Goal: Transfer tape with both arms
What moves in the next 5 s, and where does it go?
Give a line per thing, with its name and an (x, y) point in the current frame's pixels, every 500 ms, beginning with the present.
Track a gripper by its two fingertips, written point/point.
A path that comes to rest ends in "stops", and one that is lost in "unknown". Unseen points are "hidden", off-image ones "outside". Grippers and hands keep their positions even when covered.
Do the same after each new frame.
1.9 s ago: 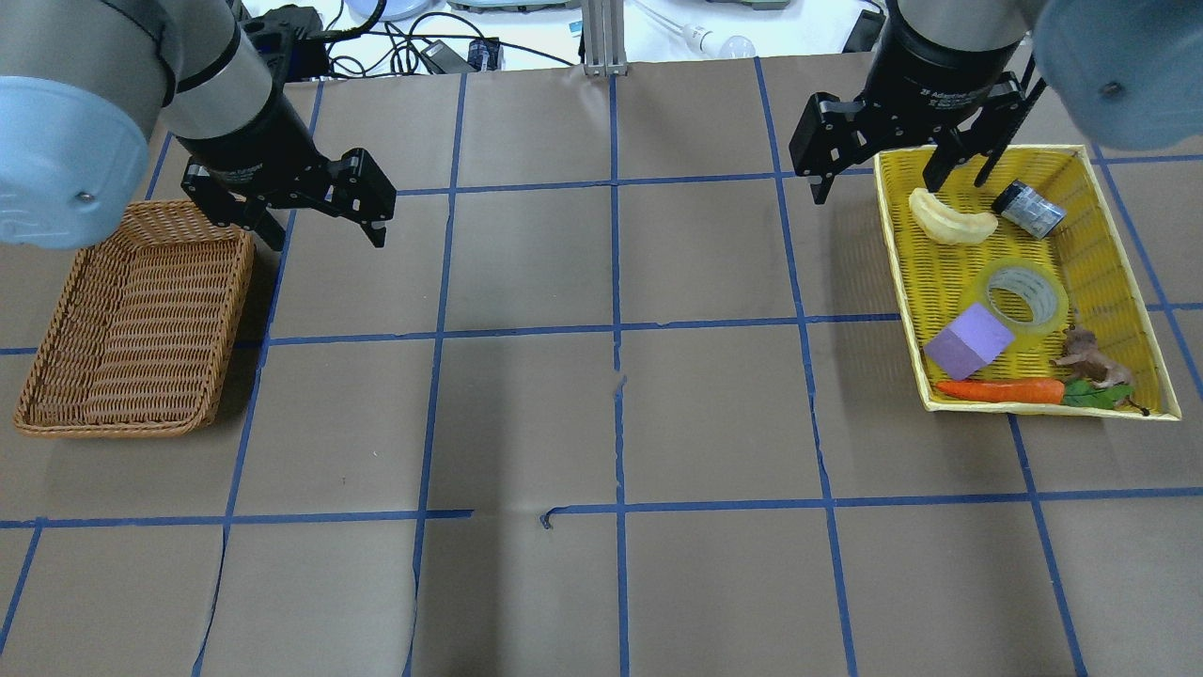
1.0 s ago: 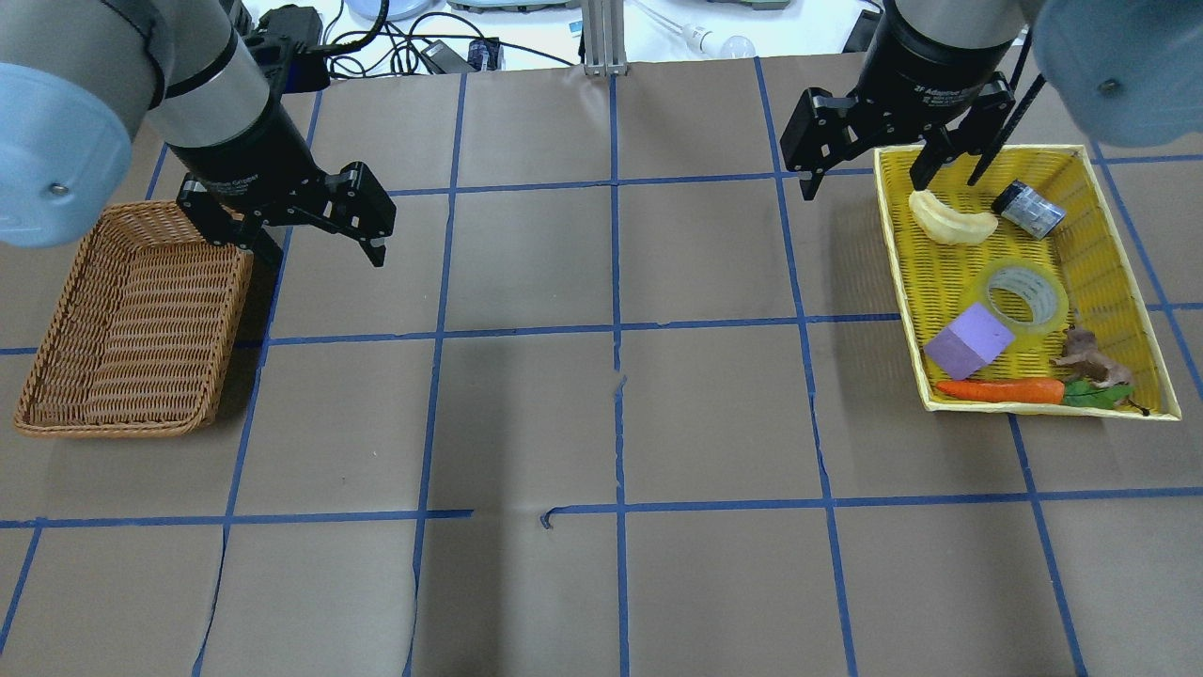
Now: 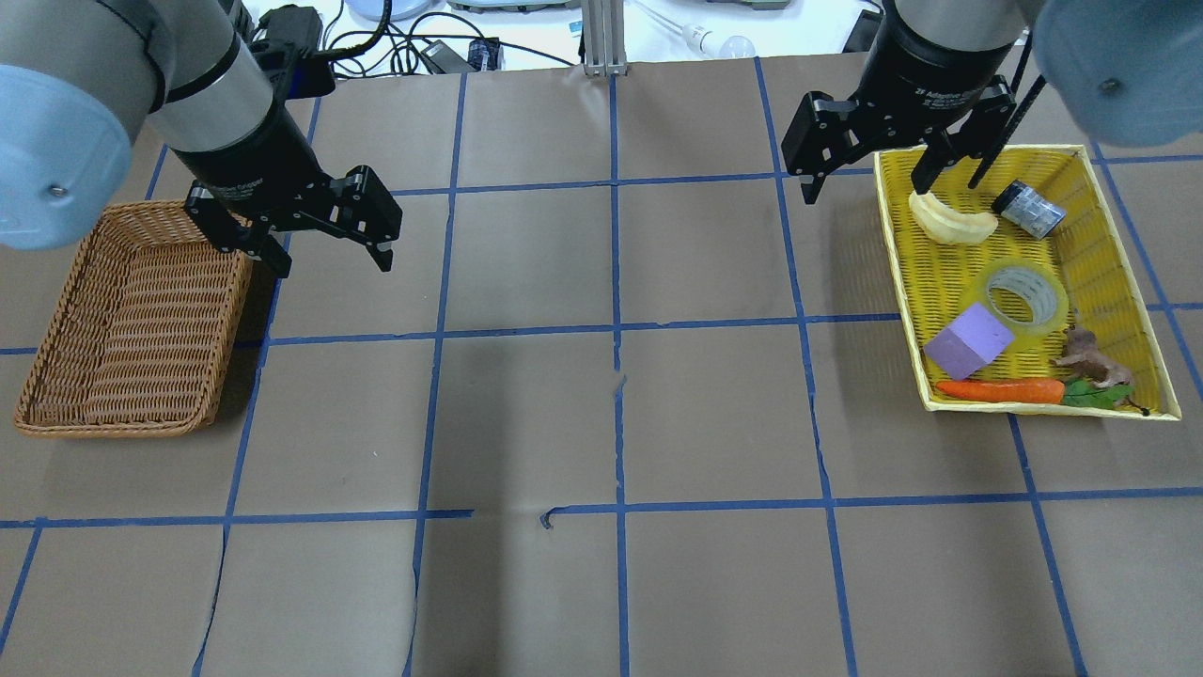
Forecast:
yellow tape roll: (1023, 297) (1023, 297) (1023, 297) (1023, 297) (1023, 297) (1023, 297) (1023, 297) (1024, 296) (1025, 262) (968, 184) (780, 182)
robot's right gripper: (811, 194)/(913, 186) (814, 198)/(915, 190) (812, 197)/(912, 189) (883, 182)/(974, 164) (1001, 210)/(1069, 185) (1038, 261)/(1089, 233) (1027, 292)/(1068, 269) (1042, 292)/(1054, 285) (1071, 243)/(1084, 237) (1006, 160)/(1021, 154) (806, 169)/(822, 166)

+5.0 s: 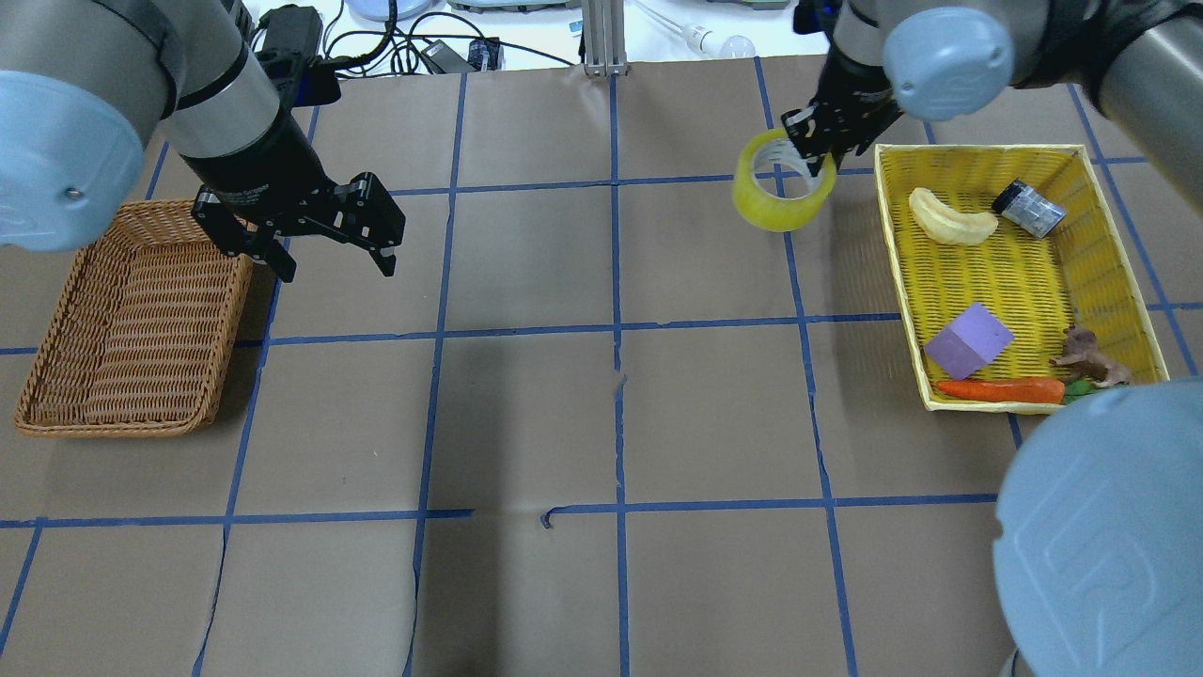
yellow tape roll: (784, 181) (702, 202) (625, 223) (617, 234) (609, 244) stops
robot's left gripper: (295, 275)/(387, 268) (293, 275)/(385, 269) (292, 275)/(383, 269) (291, 275)/(383, 269) (295, 269)/(386, 263) (353, 219)/(438, 208) (464, 205)/(541, 191) (513, 208)/(579, 195) (528, 232)/(589, 221) (545, 249)/(605, 240) (561, 252)/(595, 248)
robot's right gripper: (815, 168)/(831, 164) (688, 191)/(703, 188) (651, 217)/(664, 214) (634, 233)/(652, 230) (627, 196)/(692, 182) (751, 179)/(837, 166) (821, 199)/(922, 185) stops

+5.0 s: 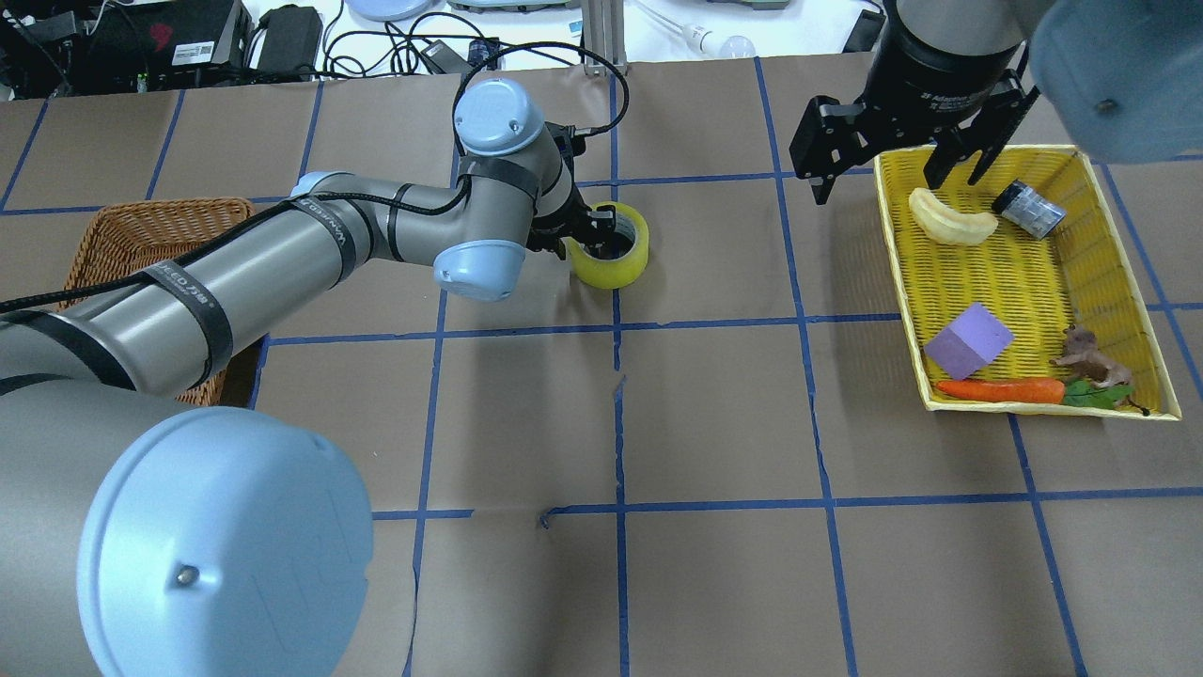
yellow tape roll: (609, 244) (559, 225) (501, 209) (338, 248) (176, 286) (133, 322) (160, 336) stops
robot's left gripper: (560, 252)/(597, 248) (565, 243)/(579, 242) (461, 205)/(476, 205) (261, 194)/(277, 196) (72, 263)/(87, 265) (97, 321)/(111, 322) (98, 312)/(124, 315) (57, 254)/(126, 257) (150, 236)/(224, 227) (228, 246)/(310, 230) (272, 235)/(363, 224)

